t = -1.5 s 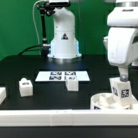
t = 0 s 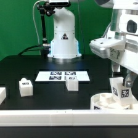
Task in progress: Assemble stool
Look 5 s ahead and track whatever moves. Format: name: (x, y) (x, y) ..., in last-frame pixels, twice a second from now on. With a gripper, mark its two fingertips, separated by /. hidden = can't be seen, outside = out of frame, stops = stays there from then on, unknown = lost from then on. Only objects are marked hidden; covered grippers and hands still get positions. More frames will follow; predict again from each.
white stool leg: (121, 91) (120, 91) (119, 91) (119, 91) (119, 91) (121, 91) (122, 91) (124, 91) (125, 91) stops
gripper: (127, 86)/(117, 79) (124, 84)/(118, 80) (121, 84)/(120, 80) (117, 83)/(123, 80) (116, 82)/(125, 80) (115, 82)/(127, 81) (118, 81)/(132, 81) (120, 80)/(133, 82) (123, 80)/(134, 83) (125, 79)/(132, 84) (126, 78)/(133, 84)

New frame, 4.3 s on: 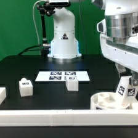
gripper: (125, 79)/(133, 83) (126, 79)/(131, 84) (124, 77)/(135, 86) (127, 69)/outside (123, 66)/outside (108, 62)/(130, 67) (106, 64)/(130, 67) (78, 67)/(101, 68) (75, 69)/(98, 71) (69, 74)/(92, 75) (64, 78)/(86, 78)

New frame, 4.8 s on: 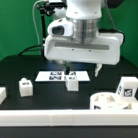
white stool leg: (72, 83) (72, 83) (72, 83) (72, 83) (72, 83) (72, 83) (72, 83) (79, 77) (88, 70) (94, 69) (97, 68)
gripper: (69, 74)/(92, 76) (63, 81)/(84, 80) (64, 79)/(85, 79) (65, 81)/(85, 80) (65, 80)/(84, 79) (63, 84)/(82, 83) (63, 84)/(79, 83) (67, 84)/(76, 84) (76, 71)/(86, 70) (88, 68)/(98, 69) (90, 68)/(101, 68)

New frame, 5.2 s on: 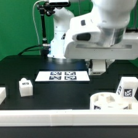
white stool leg: (97, 66) (101, 66) (105, 65) (105, 68) (102, 75) (104, 80) (105, 81) (106, 83) (105, 85) (105, 87) (104, 88)
gripper: (92, 67)/(103, 67) (94, 69)/(105, 69) (99, 60)/(111, 60) (98, 64)/(111, 63) (95, 70)/(108, 69) (99, 75)/(111, 75) (100, 74)/(112, 74) (100, 77)/(111, 77) (99, 80)/(111, 80) (99, 83)/(110, 83) (96, 84)/(108, 84)

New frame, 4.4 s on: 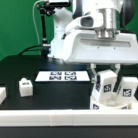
gripper: (99, 82)/(110, 82) (96, 84)/(108, 84) (92, 83)/(113, 83) (92, 73)/(114, 73) (90, 69)/(113, 68) (93, 71)/(115, 69) (93, 74)/(112, 71) (94, 76)/(104, 72) (99, 78)/(98, 73) (105, 81)/(94, 75) (106, 84)/(95, 78)

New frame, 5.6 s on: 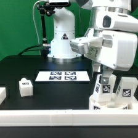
white stool leg: (126, 91) (124, 92) (124, 93) (122, 93) (124, 93) (125, 94) (126, 94) (125, 94) (125, 95) (125, 95) (124, 95)
white stool leg: (104, 89) (101, 89) (101, 89) (100, 89) (100, 89) (100, 89) (100, 89) (99, 89) (98, 89) (98, 88) (97, 88)
round white stool seat: (109, 104) (107, 103) (107, 104) (106, 104) (107, 104) (109, 104) (110, 104) stops
gripper: (102, 82)/(97, 79) (97, 82)/(98, 79) (95, 82)/(100, 79) (92, 81)/(103, 80) (93, 81)/(106, 81) (94, 80)/(108, 81) (96, 80)/(109, 82) (99, 80)/(109, 83) (101, 80)/(106, 84) (104, 80)/(105, 84) (105, 79)/(105, 85)

